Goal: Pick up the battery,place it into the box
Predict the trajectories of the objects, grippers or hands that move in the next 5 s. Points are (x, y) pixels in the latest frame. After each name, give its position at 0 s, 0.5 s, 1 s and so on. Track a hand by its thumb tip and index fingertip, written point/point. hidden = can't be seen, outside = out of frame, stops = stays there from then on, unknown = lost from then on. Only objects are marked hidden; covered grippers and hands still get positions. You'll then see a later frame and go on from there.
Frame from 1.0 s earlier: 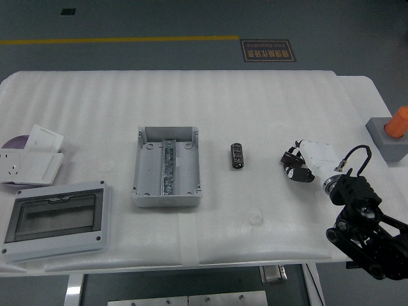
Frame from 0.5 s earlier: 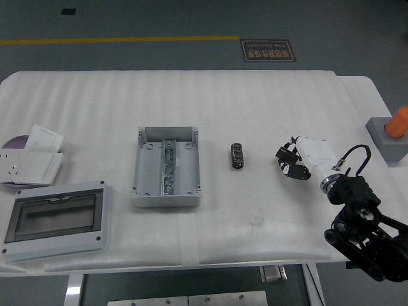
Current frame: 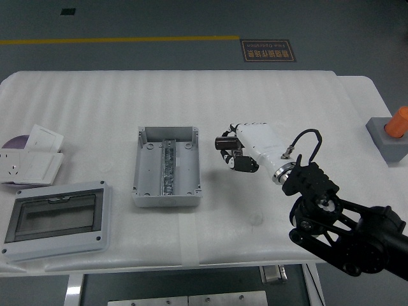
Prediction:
short dark cylindrical battery: (227, 143) (177, 152) (168, 166) (151, 161) stops
long dark cylindrical battery: (237, 156) (237, 156) (237, 156) (237, 156) (237, 156) (237, 157) (235, 155) (202, 147) (171, 168) (169, 171) (169, 171)
white five-fingered robot hand: (222, 150)/(222, 136) (173, 160)/(172, 143) (181, 167)/(174, 131) (215, 161)/(215, 118) (231, 173)/(229, 134) (233, 173)/(234, 142) (231, 170)/(232, 141) (198, 163)/(198, 131) (179, 171)/(173, 129) (201, 152)/(206, 110) (261, 126)/(281, 88)

